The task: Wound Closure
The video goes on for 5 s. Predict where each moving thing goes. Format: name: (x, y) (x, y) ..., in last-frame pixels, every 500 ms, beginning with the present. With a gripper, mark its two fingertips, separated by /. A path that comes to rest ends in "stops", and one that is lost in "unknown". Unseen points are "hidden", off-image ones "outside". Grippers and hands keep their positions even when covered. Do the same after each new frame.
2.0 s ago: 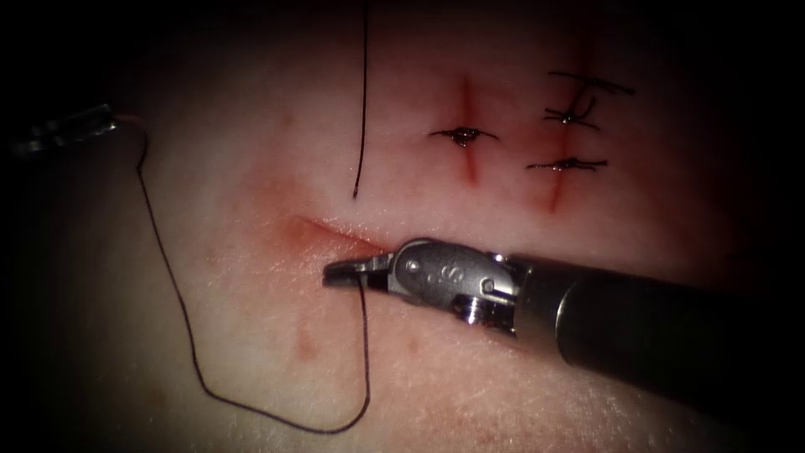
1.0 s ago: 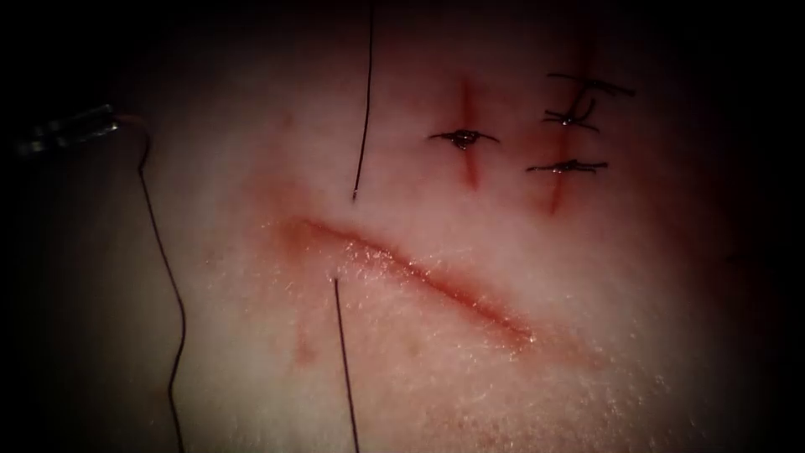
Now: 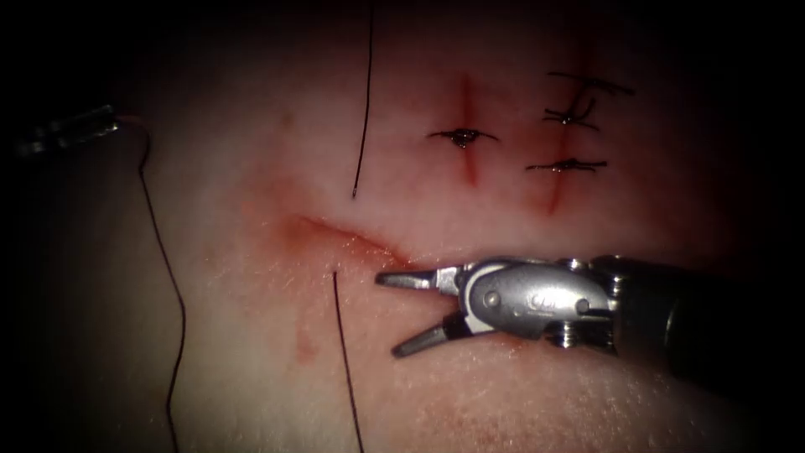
black suture thread: (272, 287) (272, 287) (277, 287) (276, 289) (275, 288) (291, 278) (301, 277) stops
right gripper: (376, 278)/(394, 352) (317, 257)/(337, 320) (332, 282)/(333, 292) outside outside (385, 360)/(415, 430) outside outside (605, 287)/(613, 371) (385, 224)/(394, 299) (337, 258)/(341, 295)

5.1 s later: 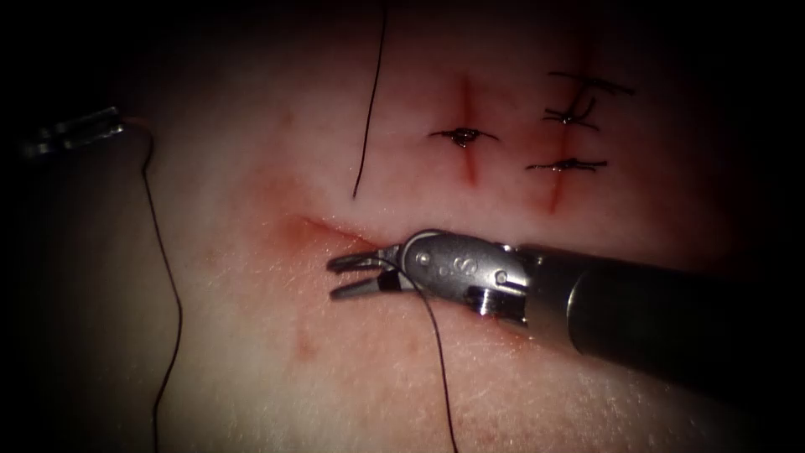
black suture thread: (299, 282) (299, 287) (274, 289) (275, 287) (275, 287) (275, 287) (274, 288) (271, 289) stops
right gripper: (327, 264)/(331, 294) (338, 287)/(340, 297) outside outside (391, 337)/(426, 404) (341, 290)/(368, 356) outside outside outside outside (332, 348)/(366, 411)

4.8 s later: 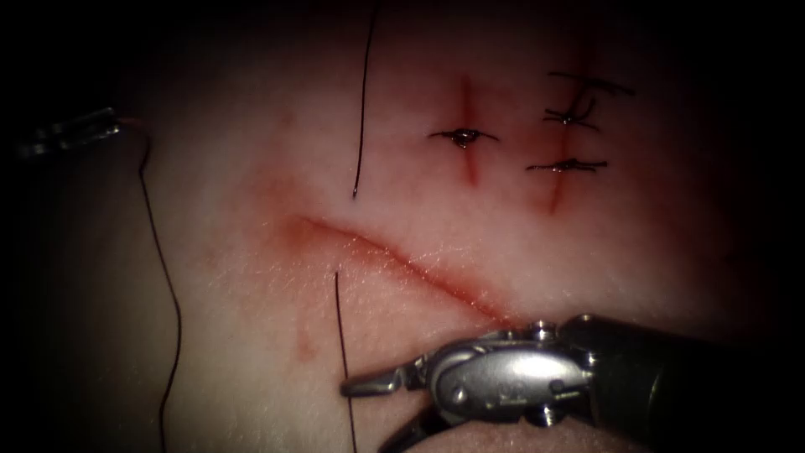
black suture thread: (267, 289) (267, 289) (267, 289) (270, 292) (257, 303) (252, 305) (252, 305) (247, 309) (242, 314) stops
right gripper: (342, 389)/(377, 451) (316, 286)/(348, 349) (323, 286)/(326, 296) (350, 443)/(353, 451) outside outside (302, 277)/(333, 338) (317, 313)/(326, 333) (309, 350)/(334, 406) (325, 289)/(335, 345) (350, 203)/(333, 247)

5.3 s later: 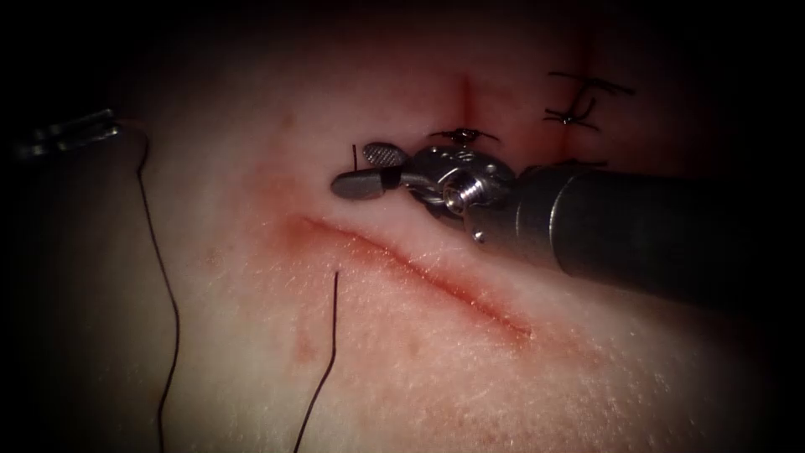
black suture thread: (241, 315) (241, 315) (237, 307) (237, 302) (237, 303) (234, 303) (225, 302) (225, 302) (229, 303) stops
curved suture needle: (135, 133) (135, 133) (133, 133) (162, 131) (172, 138) (164, 148) (99, 167) stops
left gripper: (112, 112)/(117, 130) (112, 112)/(117, 130) (111, 112)/(116, 130) (141, 112)/(146, 128) (154, 109)/(159, 126) (165, 107)/(170, 123) outside (166, 184)/(197, 310) (239, 311)/(272, 421) outside (302, 415)/(303, 424)
right gripper: (365, 151)/(332, 187) (351, 151)/(317, 186) (335, 127)/(332, 132) (328, 103)/(326, 109) (332, 79)/(317, 95) (358, 59)/(335, 91) (479, 37)/(452, 99) (494, 59)/(484, 82) (485, 182)/(484, 247) (470, 225)/(470, 302) (450, 250)/(452, 328)

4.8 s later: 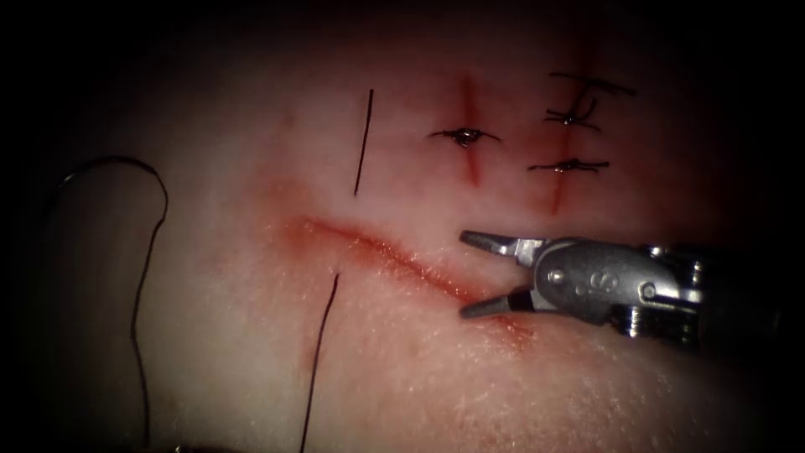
black suture thread: (241, 306) (231, 299) (229, 289) (230, 289) (231, 289) (236, 287) (241, 285) (248, 280) (252, 277) (245, 277) (234, 270)
left gripper: outside (294, 385)/(295, 395) (274, 310)/(275, 321) (278, 306)/(280, 318) (282, 302)/(284, 315) (269, 287)/(291, 343) (256, 273)/(298, 372) (264, 312)/(308, 423) (291, 381)/(308, 427) (286, 393)/(286, 404) (237, 324)/(238, 338)
right gripper: (460, 235)/(460, 312) (407, 242)/(412, 322) (311, 203)/(322, 288) (293, 206)/(309, 284) (275, 209)/(297, 281) (286, 200)/(299, 249) (296, 192)/(301, 217) (310, 175)/(312, 189) (318, 167)/(319, 181) (324, 176)/(326, 190) (365, 180)/(365, 193)

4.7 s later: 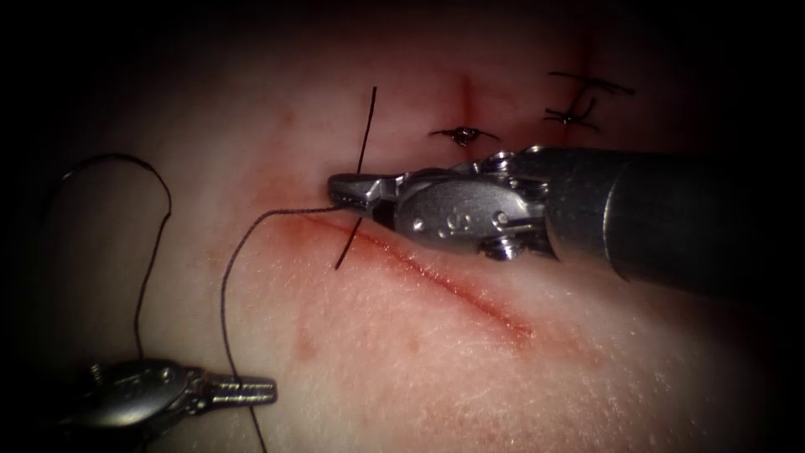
black suture thread: (239, 277) (231, 265) (228, 256) (237, 253) (255, 255) (258, 258) (254, 265) (253, 277) (260, 277) stops
left gripper: (274, 384)/(274, 398) (212, 285)/(214, 298) (178, 216)/(181, 229) (204, 188)/(206, 201) (252, 174)/(255, 188) (283, 210)/(285, 221) (274, 231)/(276, 244) (257, 190)/(260, 204) (267, 173)/(268, 185) (285, 188)/(285, 202) (316, 215)/(317, 228)
right gripper: (328, 182)/(330, 195) (389, 178)/(389, 191) (369, 171)/(369, 184) (265, 171)/(265, 182) (220, 165)/(220, 177) (208, 111)/(199, 175) (237, 113)/(228, 186) (251, 209)/(260, 276) (264, 243)/(284, 309) (240, 205)/(262, 276) (291, 153)/(288, 193)

